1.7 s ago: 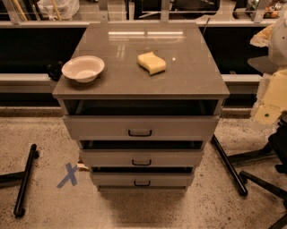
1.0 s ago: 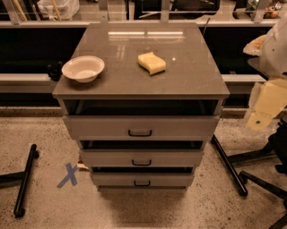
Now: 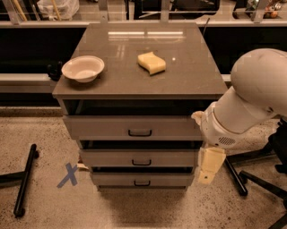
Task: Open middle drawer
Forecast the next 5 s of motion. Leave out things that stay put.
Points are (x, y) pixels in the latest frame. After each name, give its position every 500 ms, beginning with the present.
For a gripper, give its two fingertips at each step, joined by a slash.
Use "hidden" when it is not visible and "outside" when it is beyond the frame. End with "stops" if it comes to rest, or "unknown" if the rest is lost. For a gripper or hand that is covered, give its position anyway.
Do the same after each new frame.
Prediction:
robot gripper: (192, 116)/(202, 183) (188, 125)/(195, 188) (181, 139)/(185, 197) (175, 150)/(178, 204) (174, 152)/(175, 204) (176, 153)/(175, 200) (175, 154)/(174, 200) (175, 153)/(174, 200) (175, 148)/(176, 194) (174, 148)/(176, 192) (172, 147)/(177, 191)

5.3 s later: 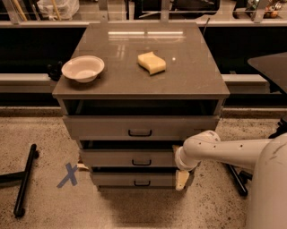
gray drawer with black handle: (141, 153) (141, 153) (141, 153) (141, 155) (141, 158) stops
robot gripper: (174, 146)/(179, 189) (174, 147)/(179, 186) (174, 148)/(176, 179) (175, 151)/(175, 173) (176, 157)/(177, 171) (176, 160)/(177, 172) (176, 161)/(177, 172) (176, 160)/(179, 182) (175, 158)/(180, 187) (174, 156)/(180, 189) (173, 155)/(180, 190)

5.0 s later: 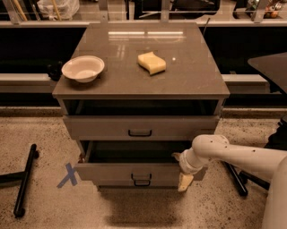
gray drawer with black handle: (141, 160) (141, 161) (141, 165) (141, 170) (141, 173) (141, 173) (141, 173) (141, 173) (141, 174) stops
robot gripper: (173, 155)/(180, 190) (172, 162)/(176, 184) (173, 170)/(175, 185) (173, 180)/(176, 194) (174, 185)/(178, 199) (175, 185)/(178, 201) (176, 185)/(186, 213) (175, 177)/(189, 217) (175, 178)/(187, 216) (174, 185)/(182, 211) (173, 191)/(177, 206)

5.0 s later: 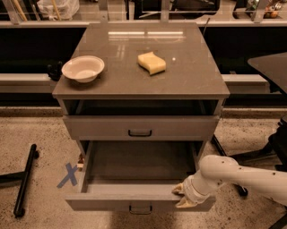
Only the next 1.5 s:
robot gripper: (173, 191)/(177, 206) (173, 197)/(178, 214) (173, 189)/(184, 222) (172, 182)/(191, 227)

